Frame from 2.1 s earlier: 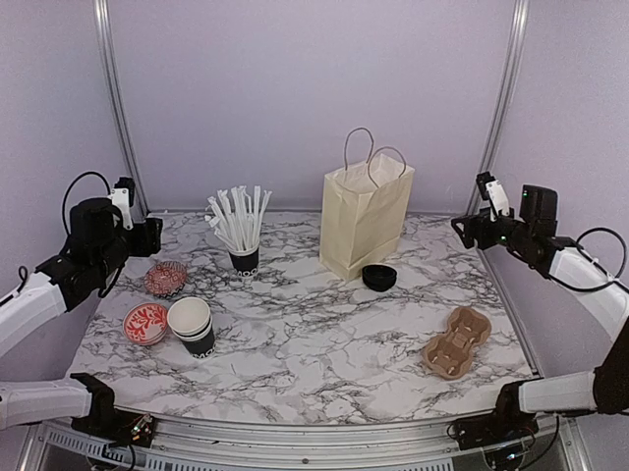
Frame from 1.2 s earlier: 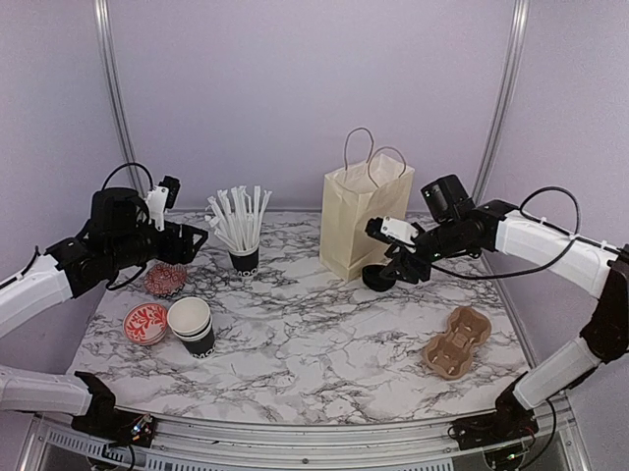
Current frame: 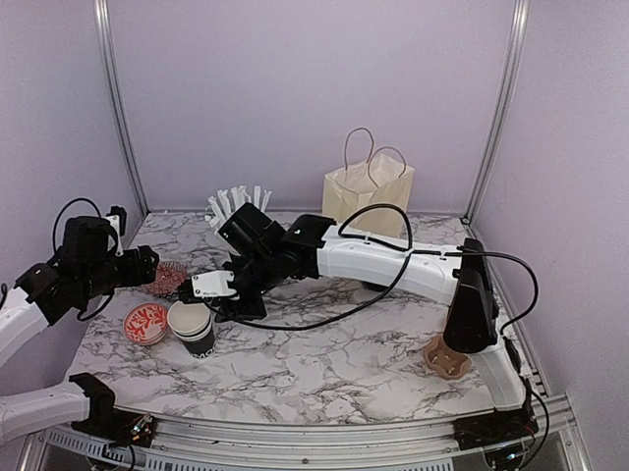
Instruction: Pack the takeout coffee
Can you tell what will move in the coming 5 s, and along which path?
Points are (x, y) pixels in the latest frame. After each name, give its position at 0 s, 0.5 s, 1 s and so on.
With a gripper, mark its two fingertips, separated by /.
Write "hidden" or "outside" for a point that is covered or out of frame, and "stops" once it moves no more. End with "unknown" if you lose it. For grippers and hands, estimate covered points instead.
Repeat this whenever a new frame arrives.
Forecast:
black paper cup (inner of the nested pair): (193, 323) (193, 323) (193, 323) (194, 323) (201, 314) (247, 267) (278, 248) (281, 255) (291, 238) (308, 206) (329, 229)
black paper cup (outer of the nested pair): (195, 331) (195, 331) (195, 331) (196, 331) (204, 323) (246, 278) (275, 260) (277, 268) (278, 272) (279, 279) (259, 273)
robot's left gripper: (126, 261)/(157, 257) (121, 258)/(151, 252) (121, 258)/(152, 253) (122, 258)/(152, 253) (126, 259)/(155, 255) (155, 250)/(181, 257) (233, 252)/(255, 283) (260, 273)/(278, 302) (266, 279)/(279, 303) (270, 273)/(283, 297) (250, 292)/(262, 316)
robot's right gripper: (218, 321)/(215, 307) (201, 336)/(198, 320) (201, 335)/(199, 326) (199, 338)/(198, 332) (203, 333)/(202, 332) (251, 246)/(251, 246) (285, 241)/(285, 241) (290, 247)/(290, 246) (291, 247)/(291, 247) (305, 229)/(304, 228) (348, 186)/(348, 186)

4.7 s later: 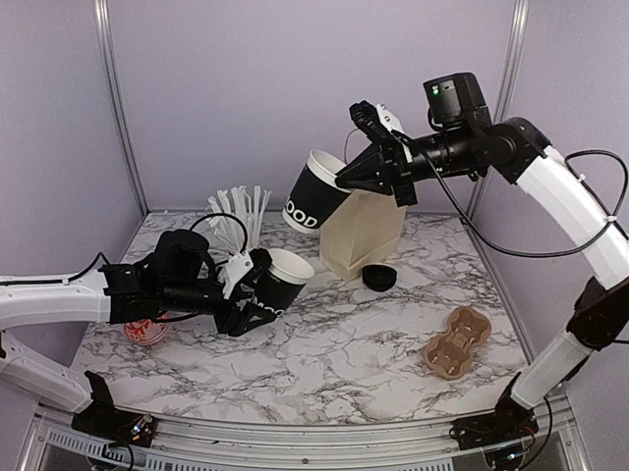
black paper cup (inner of the nested pair): (316, 191) (339, 261) (343, 308) (336, 324) stops
black paper cup (outer of the nested pair): (280, 282) (242, 265) (223, 257) (222, 257) (230, 266) (243, 281) (247, 286) (253, 288) (287, 289) (392, 257) (442, 258)
robot's left gripper: (263, 294)/(274, 317) (226, 279)/(240, 303) (209, 271)/(226, 291) (207, 271)/(225, 291) (211, 273)/(228, 293) (229, 295)/(243, 316) (234, 300)/(246, 323) (234, 301)/(246, 323) (221, 286)/(243, 316) (209, 278)/(236, 306) (210, 280)/(236, 308)
robot's right gripper: (335, 183)/(335, 182) (352, 253)/(352, 252) (337, 310)/(337, 310) (337, 325)/(337, 325) (338, 332)/(335, 321) (295, 269)/(290, 244) (267, 285)/(263, 273) (265, 288)/(263, 281) (283, 288)/(283, 287) (403, 246)/(403, 246) (440, 255)/(440, 255)

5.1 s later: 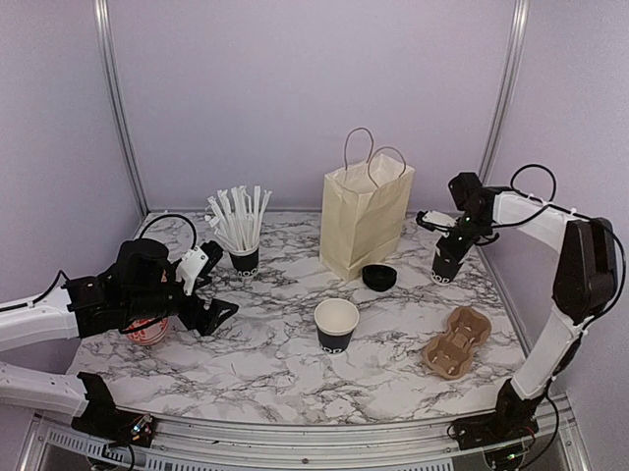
robot's right gripper: (443, 256)/(443, 256) (436, 256)/(445, 245) (373, 281)/(377, 267) (371, 281)/(375, 267) (372, 282)/(374, 275) (377, 279)/(379, 274) (375, 280)/(378, 272) (376, 286)/(379, 280) stops

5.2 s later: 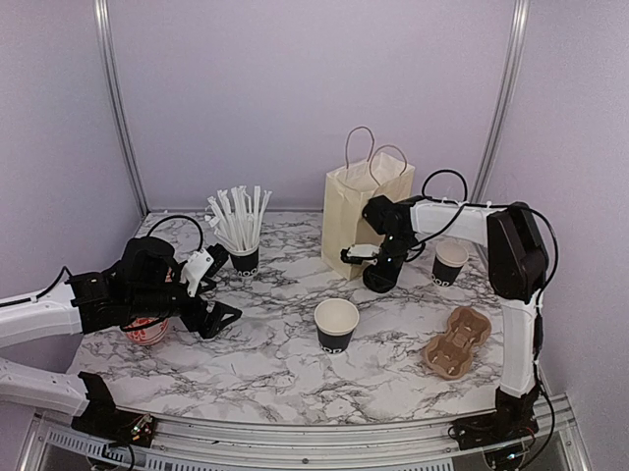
black paper cup (inner of the nested pair): (336, 326) (336, 326) (336, 326) (336, 326) (336, 326) (336, 326) (336, 326) (336, 326) (329, 329) (316, 337) (308, 344)
black plastic lid: (379, 276) (379, 265) (365, 235) (350, 210) (349, 224) (346, 229) (327, 240) (299, 280) (272, 284) (273, 294) (295, 311)
robot's left gripper: (215, 286)/(239, 314) (215, 286)/(239, 314) (238, 257)/(265, 295) (302, 236)/(336, 278) (332, 220)/(366, 257) (335, 222)/(364, 252) (316, 231)/(340, 261) (282, 275)/(304, 301) (249, 273)/(272, 300) (248, 276)/(270, 305) (275, 295)/(294, 326)
robot's right gripper: (377, 288)/(379, 283) (379, 284)/(380, 282) (352, 251)/(352, 249) (363, 226)/(360, 225) (365, 237)/(362, 235) (366, 241)/(360, 238) (384, 272)/(378, 258) (367, 318)/(368, 298) (354, 340)/(353, 322) (332, 362)/(328, 345) (360, 315)/(358, 295)

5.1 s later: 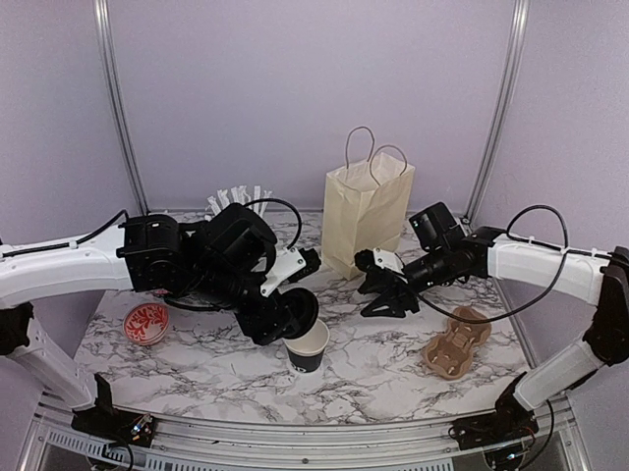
black plastic lid: (298, 313) (306, 325) (306, 328) stops
robot's left gripper: (278, 299)/(297, 330) (288, 312)/(305, 343) (291, 311)/(308, 342) (289, 313)/(305, 343) (292, 316)/(308, 347) (289, 305)/(311, 343) (261, 294)/(294, 308) (274, 311)/(305, 316) (281, 324)/(305, 327) (286, 327)/(309, 330) (289, 328)/(313, 332)
robot's right gripper: (362, 314)/(359, 293) (363, 322)/(360, 302) (363, 323)/(359, 303) (363, 323)/(359, 303) (363, 323)/(359, 303) (363, 325)/(360, 306) (354, 333)/(353, 326) (338, 347)/(336, 346) (334, 345)/(332, 344) (331, 343)/(329, 344) (330, 342)/(329, 344)

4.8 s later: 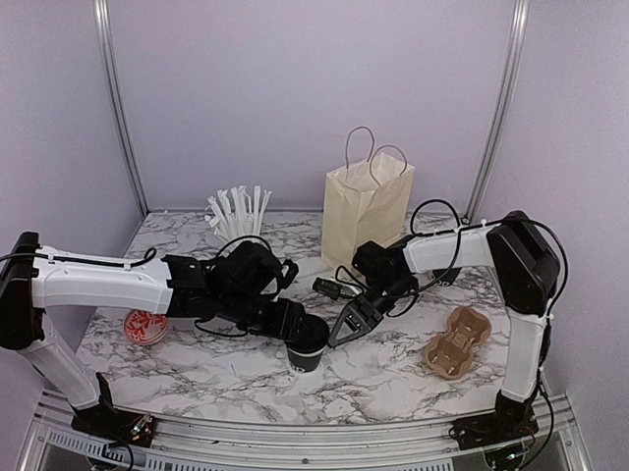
black paper cup (inner of the nested pair): (306, 345) (303, 342) (296, 342) (291, 339) (289, 337) (281, 333) (278, 336) stops
black plastic lid: (307, 333) (306, 330) (296, 329) (291, 326) (289, 324) (281, 319) (277, 326) (272, 326) (281, 327) stops
robot's left gripper: (286, 328)/(311, 331) (287, 327)/(311, 329) (273, 329)/(298, 329) (271, 327)/(296, 327) (267, 327)/(292, 326) (257, 323)/(283, 319) (248, 330)/(280, 326) (241, 328)/(273, 326) (240, 321)/(270, 319) (236, 308)/(265, 309) (232, 311)/(264, 315)
robot's right gripper: (330, 344)/(329, 345) (327, 339)/(327, 341) (316, 337)/(316, 339) (310, 336)/(312, 340) (307, 336)/(309, 339) (300, 328)/(303, 329) (292, 310)/(295, 307) (297, 312)/(302, 308) (309, 303)/(313, 299) (317, 319)/(319, 315) (308, 337)/(308, 332)

